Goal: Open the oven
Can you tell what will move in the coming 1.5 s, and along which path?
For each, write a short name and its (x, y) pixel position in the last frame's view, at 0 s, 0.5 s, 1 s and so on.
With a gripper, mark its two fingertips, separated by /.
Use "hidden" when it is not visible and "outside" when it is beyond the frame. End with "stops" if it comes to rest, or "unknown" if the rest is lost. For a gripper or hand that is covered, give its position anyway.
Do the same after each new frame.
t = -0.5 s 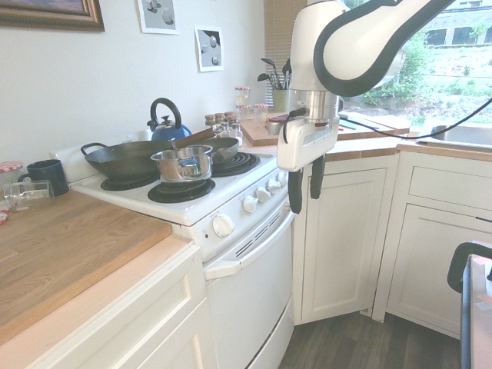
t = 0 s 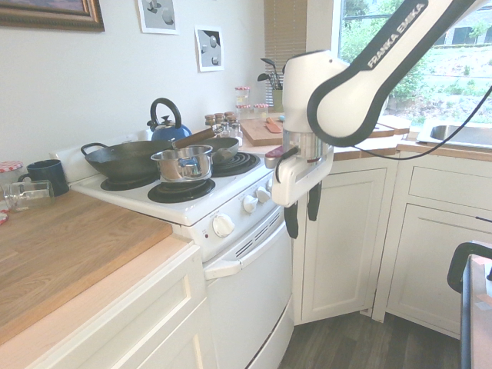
robot gripper: (294, 238)/(312, 221) (265, 254)/(286, 240) (251, 248)/(270, 235) (261, 259)/(278, 245)

